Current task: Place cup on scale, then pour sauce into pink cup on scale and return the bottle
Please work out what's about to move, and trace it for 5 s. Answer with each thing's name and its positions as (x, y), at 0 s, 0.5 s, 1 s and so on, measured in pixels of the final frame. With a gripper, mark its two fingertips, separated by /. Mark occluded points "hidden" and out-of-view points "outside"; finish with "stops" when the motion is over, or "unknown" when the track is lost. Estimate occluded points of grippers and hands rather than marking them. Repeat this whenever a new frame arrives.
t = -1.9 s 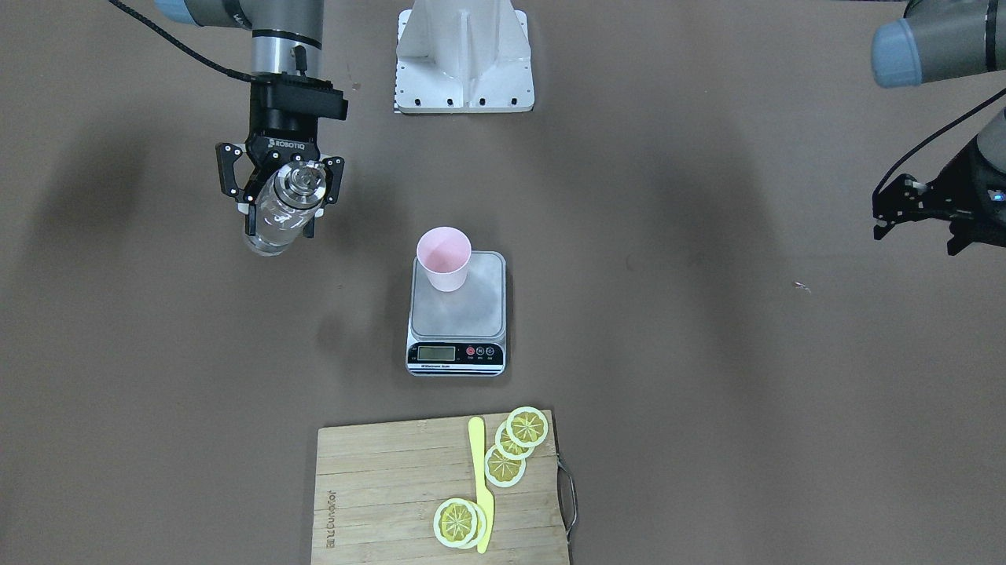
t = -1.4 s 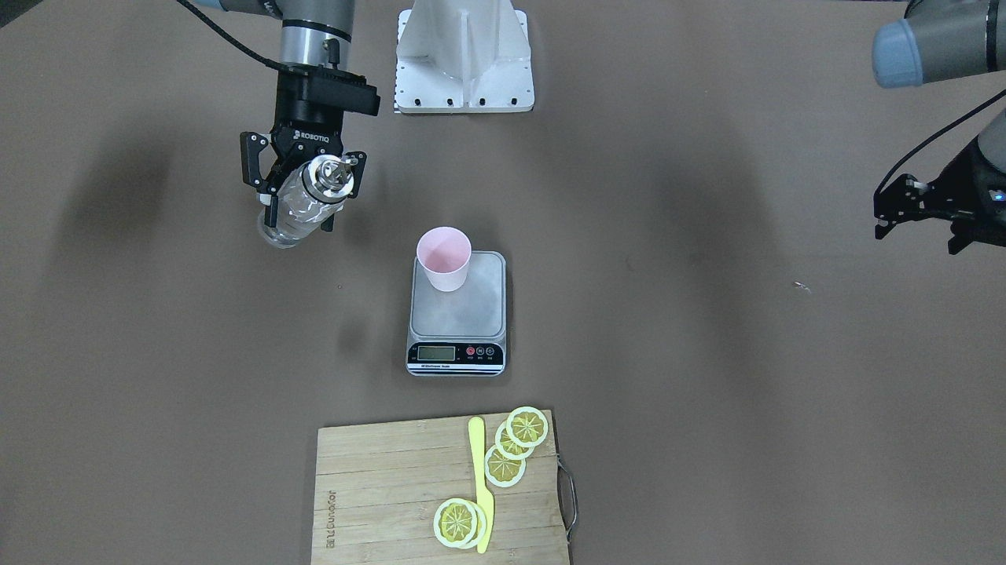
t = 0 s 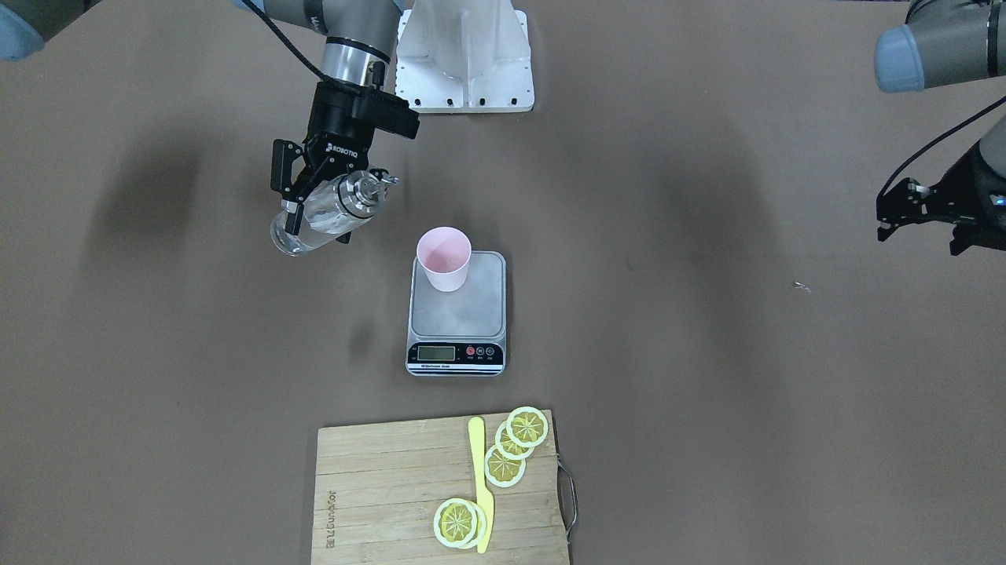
clear glass sauce bottle with metal spout: (330, 212) (334, 218) (344, 225) (340, 231) (335, 237) (336, 243) stops
robot's right gripper: (337, 244)/(292, 236) (340, 250)/(297, 241) (347, 255)/(307, 246) (347, 262)/(308, 252) (336, 266)/(297, 255) (331, 273)/(295, 261) (335, 281)/(300, 269) (335, 280)/(303, 267) (337, 274)/(309, 261) (331, 276)/(306, 262) (325, 275)/(301, 261)

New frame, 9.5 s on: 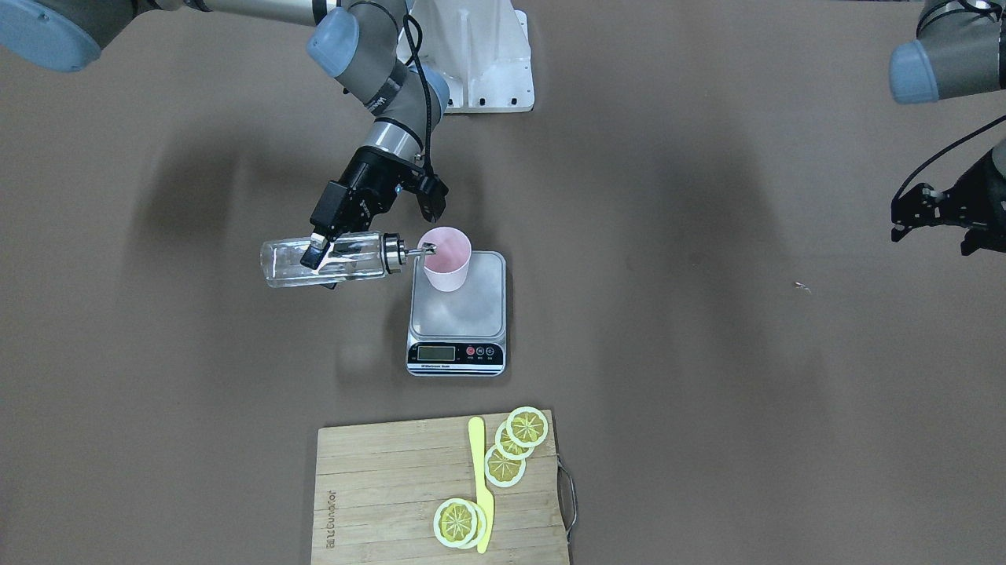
clear glass sauce bottle with metal spout: (335, 259) (335, 258) (336, 258) (334, 251) (330, 240) (319, 220) (304, 207) (285, 198) (256, 206) (228, 214) (206, 221)
robot's right gripper: (322, 288)/(306, 270) (322, 287)/(308, 269) (323, 288)/(308, 269) (319, 288)/(304, 268) (320, 274)/(302, 253) (314, 251)/(288, 232) (311, 241)/(278, 224) (283, 224)/(241, 208) (260, 223)/(211, 213) (241, 238)/(189, 235) (230, 245)/(178, 245)

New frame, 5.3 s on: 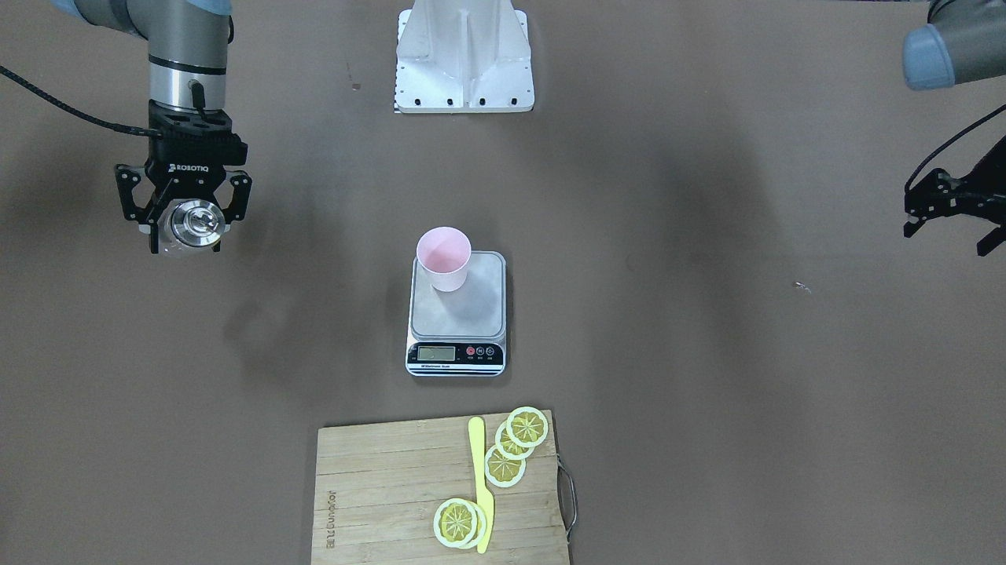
clear glass sauce bottle with metal spout: (192, 226) (154, 224) (117, 223) (84, 224) (68, 233) (73, 238) (76, 244) (76, 252) (77, 259) stops
robot's right gripper: (212, 250)/(157, 252) (179, 248)/(124, 252) (140, 244)/(83, 248) (108, 249)/(50, 253) (109, 254)/(55, 260) (114, 255)/(63, 261) (109, 263)/(59, 269) (103, 270)/(53, 275) (112, 280)/(64, 285) stops

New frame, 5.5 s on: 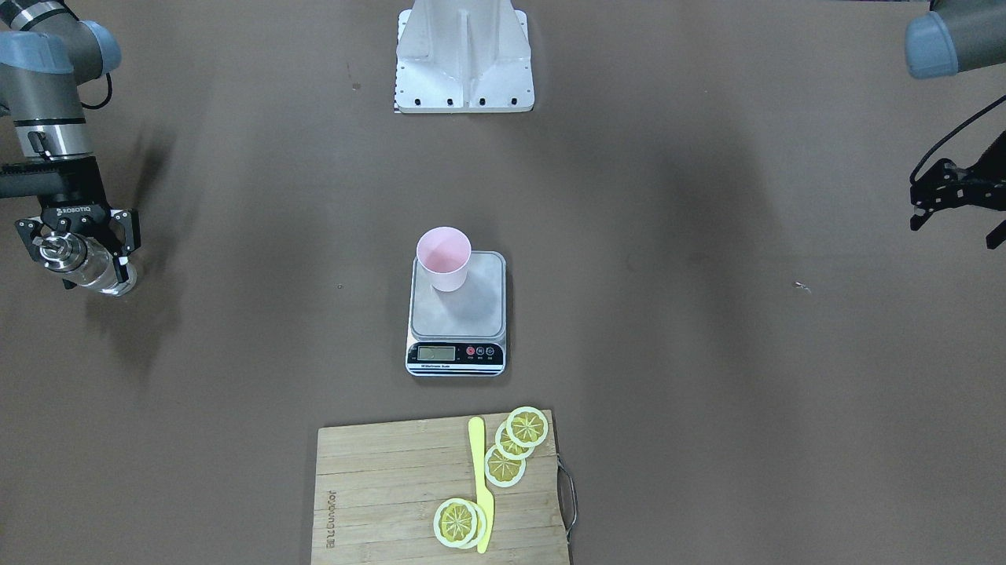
robot's right gripper: (120, 282)/(73, 287) (121, 282)/(75, 287) (124, 282)/(77, 287) (123, 284)/(76, 290) (119, 285)/(72, 291) (118, 286)/(72, 291) (126, 281)/(63, 288) (124, 276)/(58, 284) (113, 264)/(48, 274) (103, 253)/(37, 263) (108, 240)/(43, 252)

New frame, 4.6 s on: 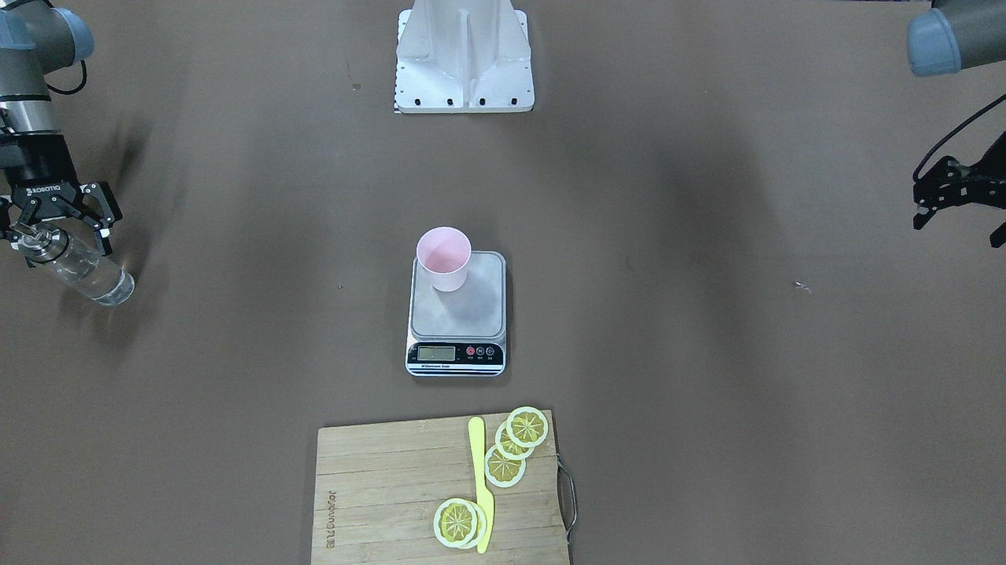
robot's right gripper: (103, 249)/(37, 260) (109, 236)/(45, 248) (100, 228)/(37, 241) (90, 221)/(28, 234) (103, 208)/(43, 223) (72, 190)/(12, 207) (50, 179)/outside (24, 200)/outside (20, 198)/outside (21, 197)/outside outside

